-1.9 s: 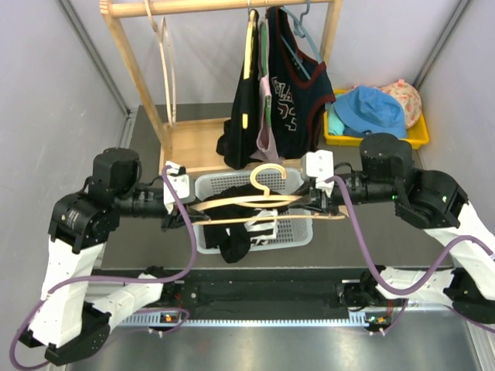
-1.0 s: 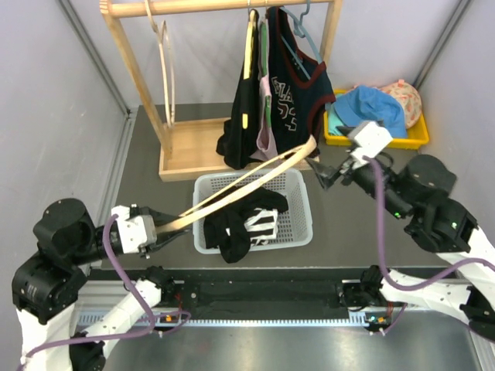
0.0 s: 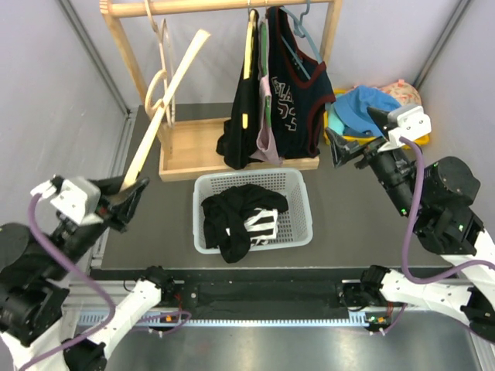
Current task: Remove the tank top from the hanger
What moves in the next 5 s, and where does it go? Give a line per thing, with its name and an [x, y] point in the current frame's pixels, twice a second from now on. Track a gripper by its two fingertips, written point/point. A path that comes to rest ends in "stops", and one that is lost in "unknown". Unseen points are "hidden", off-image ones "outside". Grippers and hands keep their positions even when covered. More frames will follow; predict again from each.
beige curved hanger: [160, 114] [183, 108] [182, 91] [181, 74] [172, 65] [159, 68] [142, 69] [144, 67] [146, 65] [150, 64] [152, 65]
thin beige hanger: [166, 68] [166, 68] [166, 68] [166, 68] [164, 68] [155, 68] [140, 68] [141, 66] [143, 65] [146, 63] [149, 63]
robot's left gripper: [142, 169]/[149, 175] [175, 144]/[181, 146] [183, 100]/[189, 99] [183, 78]/[190, 77] [178, 89]/[184, 87] [164, 89]/[170, 87] [145, 89]/[151, 87] [143, 100]/[169, 94] [142, 127]/[176, 138] [146, 138]/[179, 150] [149, 142]/[181, 154]
robot's right gripper: [326, 127]/[364, 108] [335, 128]/[373, 111] [329, 137]/[365, 119] [331, 141]/[367, 123] [329, 143]/[364, 125] [329, 145]/[363, 126] [331, 146]/[365, 127] [313, 140]/[346, 122] [231, 82]/[264, 67] [228, 86]/[256, 77] [228, 94]/[251, 88]

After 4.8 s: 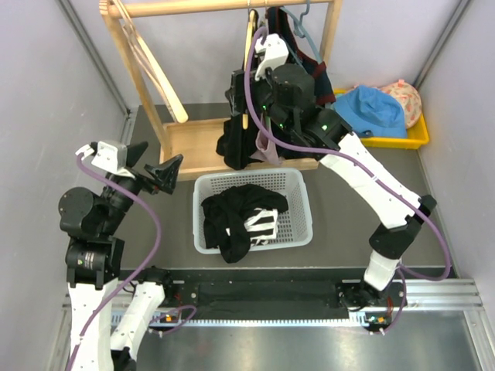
beige curved hanger: [153, 65] [150, 66] [147, 66] [143, 66] stops
thin beige hanger: [150, 63] [147, 64] [144, 64] [141, 65] stops
yellow hanger with wavy bar: [248, 66] [251, 65] [255, 64] [251, 63] [246, 72] [242, 76] [283, 42] [318, 34] [358, 33] [395, 30] [366, 23]
black tank top: [241, 108] [242, 108] [243, 107] [243, 106] [242, 110] [240, 110] [257, 92] [271, 92] [310, 109] [348, 126] [311, 117]
robot's left gripper: [148, 141]/[180, 153] [149, 142]/[181, 155] [150, 143]/[182, 156] [152, 145]/[184, 158] [153, 146]/[184, 159] [152, 147]/[184, 160] [152, 146]/[183, 159] [153, 146]/[184, 160] [154, 146]/[185, 160] stops
robot's right gripper: [227, 94]/[251, 86] [244, 92]/[262, 88] [259, 93]/[262, 92] [256, 91]/[258, 90] [253, 88]/[254, 87] [252, 107]/[254, 106] [304, 79]/[306, 77] [367, 84]/[368, 81] [461, 101]/[462, 98] [425, 95]/[426, 91] [362, 84]/[364, 81]

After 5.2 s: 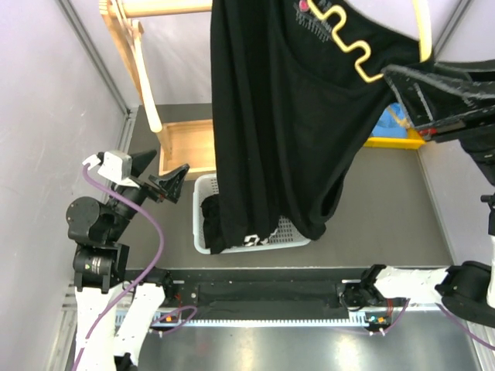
yellow hanger with wavy bar: [352, 19] [335, 8] [291, 39] [262, 117] [248, 159] [235, 184] [229, 194] [226, 190] [221, 175] [219, 167] [218, 166]
black tank top: [292, 112] [279, 107] [257, 124] [259, 170] [258, 192] [252, 203] [249, 205] [245, 204] [245, 197] [245, 193] [244, 192]
robot's left gripper: [156, 149]/[186, 163] [155, 151]/[186, 165] [156, 152]/[186, 166] [169, 153]/[196, 176] [172, 142]/[198, 178] [188, 153]/[206, 193] [198, 174]/[203, 188] [198, 173]/[201, 178] [190, 153]/[192, 156] [188, 148]/[191, 151] [186, 149]/[188, 152]
robot's right gripper: [385, 61]/[386, 58] [367, 24]/[369, 20] [307, 65]/[309, 62] [303, 160]/[304, 158] [298, 186]/[298, 184] [284, 199]/[284, 197] [281, 202]/[280, 200] [278, 190]/[281, 174] [303, 157]/[316, 145] [277, 161]/[286, 153] [273, 150]/[273, 150]

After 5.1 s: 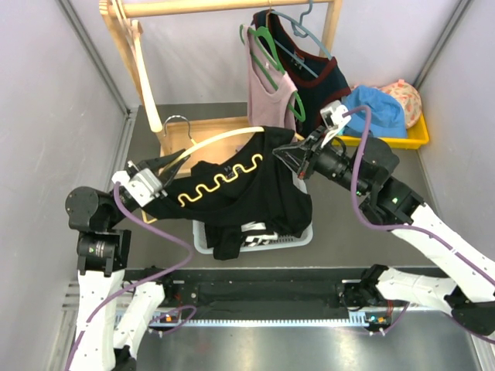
yellow hanger with wavy bar: [218, 166] [220, 168] [222, 169] [224, 166] [231, 177] [233, 190] [232, 187] [232, 187] [246, 188] [272, 191] [283, 194]
black tank top: [244, 192] [246, 194] [246, 197] [239, 202] [238, 202] [238, 202] [238, 202] [238, 202] [242, 203] [247, 204] [247, 205]
robot's left gripper: [186, 149]/[189, 152] [187, 152]/[189, 156] [188, 154]/[190, 157] [189, 149]/[191, 153] [204, 155]/[206, 158] [205, 170]/[206, 174] [206, 166]/[207, 170] [206, 168]/[207, 171] [205, 160]/[209, 171] [197, 159]/[212, 193] [203, 170]/[215, 202]
robot's right gripper: [274, 150]/[274, 150] [323, 132]/[323, 132] [320, 156]/[320, 156] [299, 173]/[319, 159] [312, 183]/[321, 152] [293, 186]/[292, 167] [284, 198]/[281, 179] [280, 191]/[279, 180] [281, 185]/[281, 185] [320, 199]/[320, 198] [337, 201]/[337, 200]

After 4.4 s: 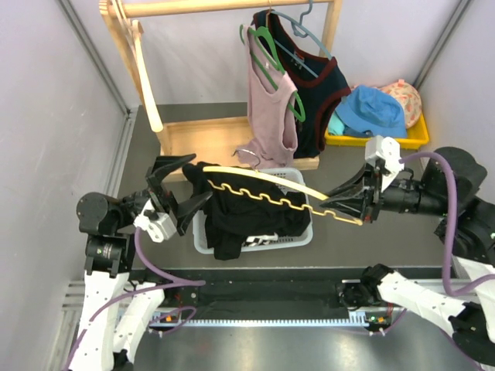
yellow hanger with wavy bar: [271, 190] [282, 194] [292, 198] [298, 181] [305, 161] [287, 155] [277, 130] [256, 109] [241, 81] [226, 71] [218, 65]
robot's left gripper: [196, 155]/[212, 190] [202, 169]/[215, 202] [216, 190]/[216, 190] [212, 171]/[222, 204] [215, 185]/[225, 213] [220, 195]/[230, 219] [223, 219]/[225, 245] [211, 178]/[228, 199] [206, 187]/[222, 209] [197, 171]/[216, 194] [196, 173]/[215, 196]
robot's right gripper: [318, 198]/[318, 197] [336, 201]/[336, 200] [343, 202]/[343, 201] [349, 188]/[350, 188] [359, 173]/[359, 172] [330, 163]/[330, 163] [314, 138]/[314, 137] [286, 113]/[286, 113] [270, 91]/[271, 90] [250, 77]/[251, 77] [231, 79]/[232, 79]

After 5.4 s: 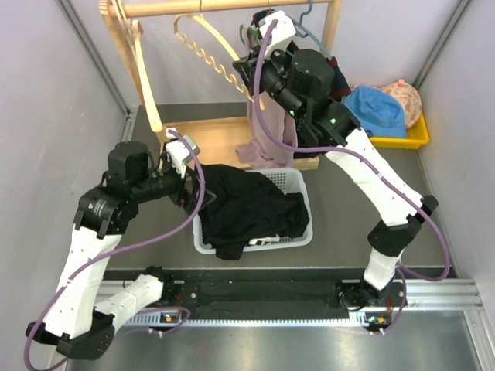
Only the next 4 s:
yellow hanger with wavy bar: [218, 53] [213, 50] [204, 59] [188, 62] [180, 63] [180, 63] [182, 63] [175, 62] [174, 61]
robot's left gripper: [195, 173]/[215, 195] [195, 170]/[215, 193] [195, 170]/[215, 192] [195, 169]/[215, 192] [194, 168]/[215, 191] [197, 167]/[217, 189] [197, 165]/[217, 188] stops
robot's right gripper: [235, 63]/[236, 62] [230, 60]/[231, 60] [217, 74]/[218, 74] [197, 77]/[198, 77] [196, 106]/[213, 93] [270, 60]/[291, 50] [261, 93]/[279, 84] [265, 103]/[282, 93] [268, 88]/[288, 77]

